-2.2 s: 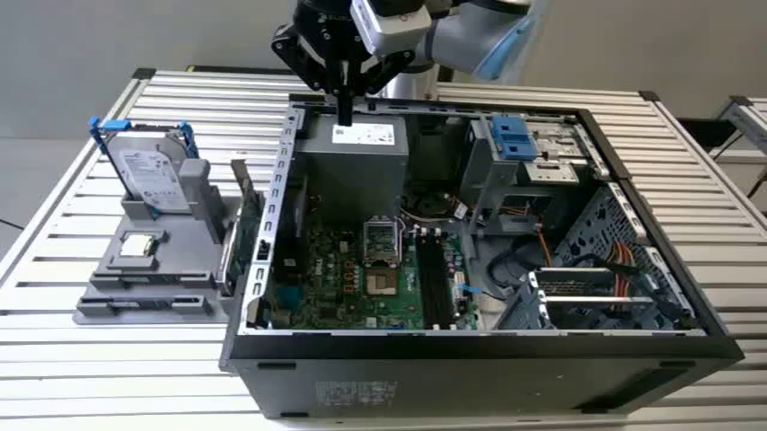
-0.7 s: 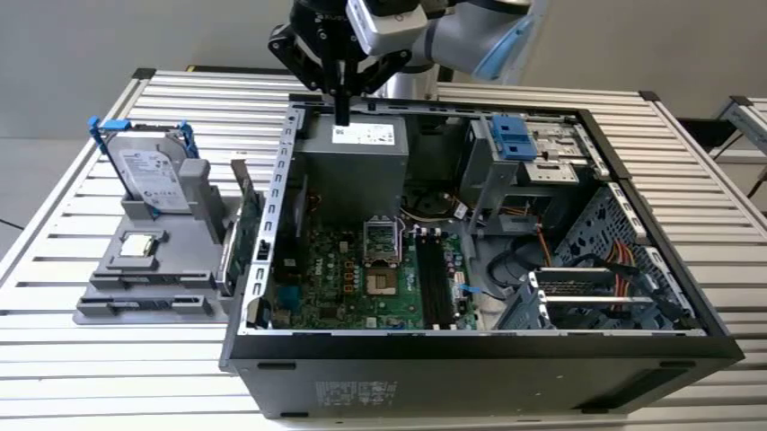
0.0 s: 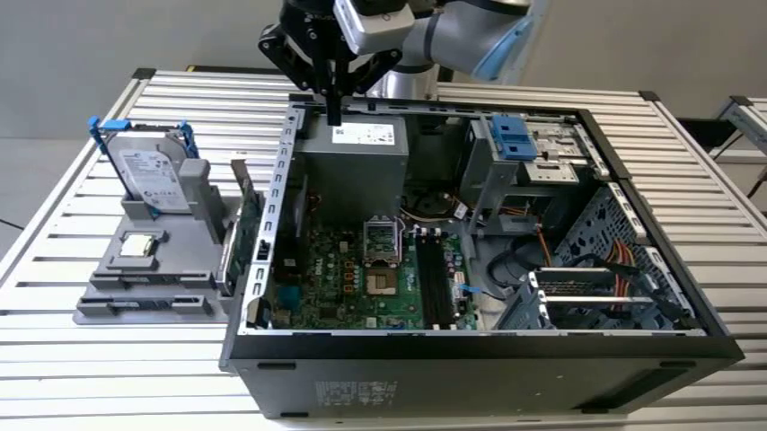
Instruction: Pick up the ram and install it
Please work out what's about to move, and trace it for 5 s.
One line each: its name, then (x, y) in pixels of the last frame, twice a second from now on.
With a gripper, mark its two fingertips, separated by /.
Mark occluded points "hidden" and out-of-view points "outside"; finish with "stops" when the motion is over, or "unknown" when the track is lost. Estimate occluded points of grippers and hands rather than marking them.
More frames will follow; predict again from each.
gripper: (338, 121)/(338, 121) (332, 121)/(332, 121) (327, 120)/(327, 120) (320, 120)/(320, 120) (314, 120)/(314, 120) (308, 120)/(308, 120) (302, 120)/(302, 120) (297, 119)/(297, 119) (290, 119)/(290, 119) (284, 119)/(284, 119) (278, 119)/(278, 119)

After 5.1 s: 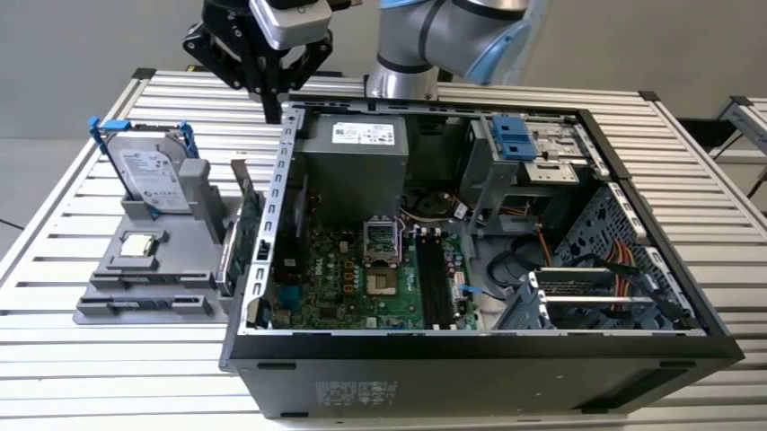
gripper: (277, 119)/(277, 119) (270, 119)/(270, 119) (261, 118)/(261, 118) (255, 118)/(255, 118) (248, 118)/(248, 118) (242, 118)/(242, 118) (235, 118)/(235, 118) (228, 118)/(228, 118) (221, 117)/(221, 117) (215, 117)/(215, 117) (207, 117)/(207, 117)

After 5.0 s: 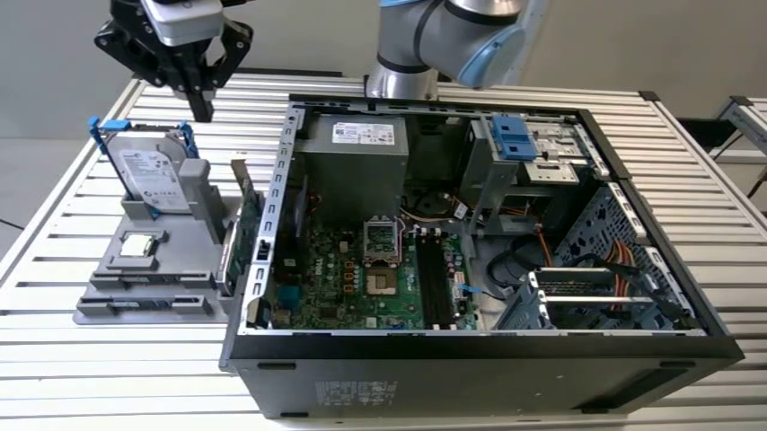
gripper: (207, 117)/(207, 117) (199, 117)/(199, 117) (190, 116)/(190, 116) (180, 116)/(180, 116) (170, 116)/(170, 116) (161, 116)/(161, 116) (152, 116)/(152, 116) (142, 115)/(142, 115) (135, 115)/(135, 115) (129, 115)/(129, 115) (125, 115)/(125, 115)

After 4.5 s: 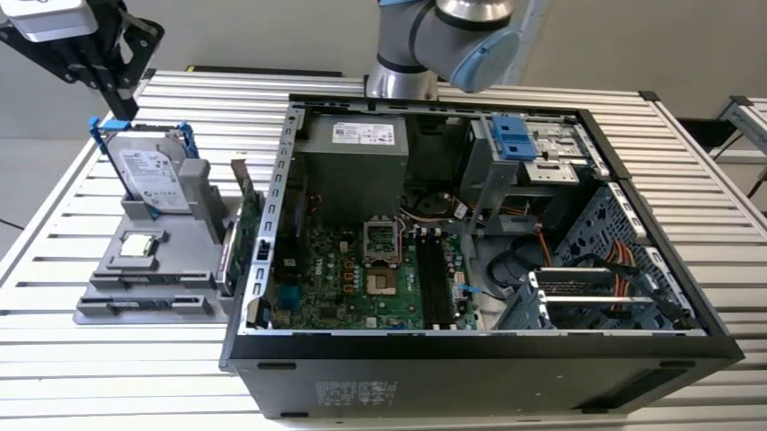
gripper: (129, 115)/(129, 115) (125, 115)/(125, 115) (124, 115)/(124, 115) (124, 115)/(124, 115) (123, 115)/(123, 115) (122, 117)/(122, 117) (120, 119)/(120, 119) (116, 121)/(116, 121) (113, 123)/(113, 123) stops

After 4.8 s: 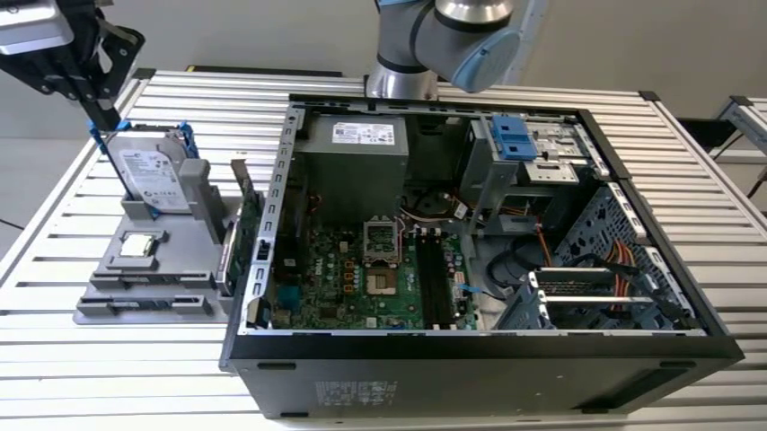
gripper: (111, 125)/(111, 125) (109, 128)/(109, 128) (107, 130)/(107, 130) (104, 135)/(104, 135) (101, 141)/(101, 141) (97, 146)/(97, 146) (91, 152)/(91, 152) (85, 158)/(85, 158) (81, 163)/(81, 163) (78, 165)/(78, 165) (76, 168)/(76, 168)

